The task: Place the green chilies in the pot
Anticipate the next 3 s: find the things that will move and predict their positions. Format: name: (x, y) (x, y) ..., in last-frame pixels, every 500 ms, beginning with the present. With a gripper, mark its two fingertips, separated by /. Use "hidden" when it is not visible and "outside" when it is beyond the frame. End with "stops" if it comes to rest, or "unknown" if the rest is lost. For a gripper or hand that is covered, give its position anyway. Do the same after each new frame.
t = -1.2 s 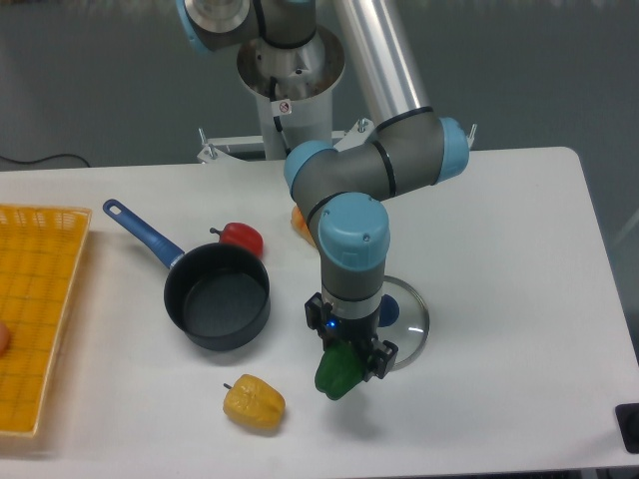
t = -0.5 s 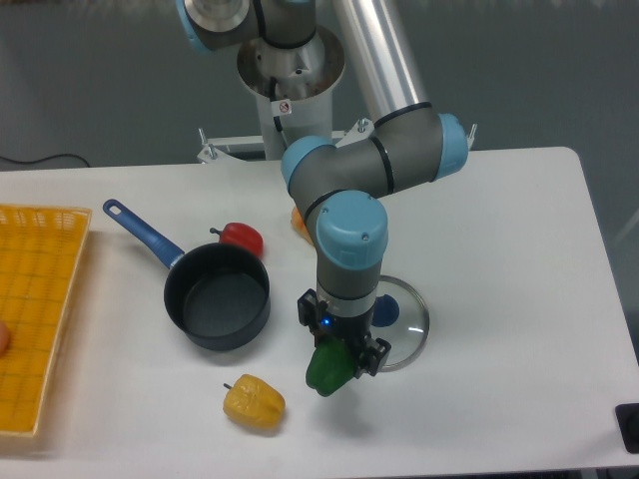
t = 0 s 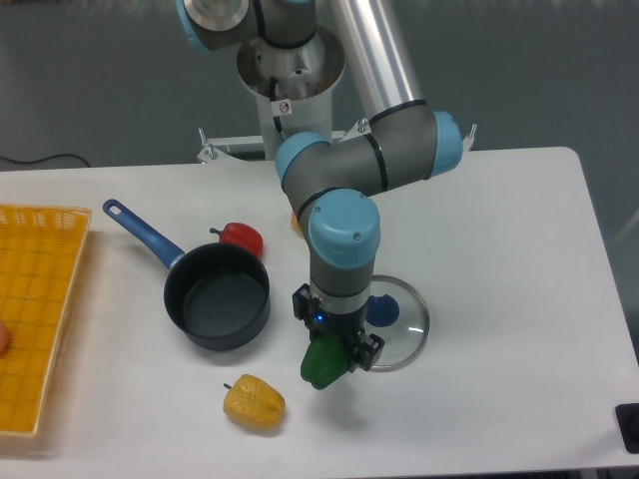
green bell pepper: (326, 360) (306, 347) (257, 327) (228, 308) (221, 296) (219, 293) (233, 286)
gripper: (351, 365)/(324, 345) (332, 355)/(307, 333) (277, 337)/(257, 312) (243, 316)/(228, 289) (238, 306)/(226, 279) (230, 307)/(219, 278) (232, 310)/(215, 267)

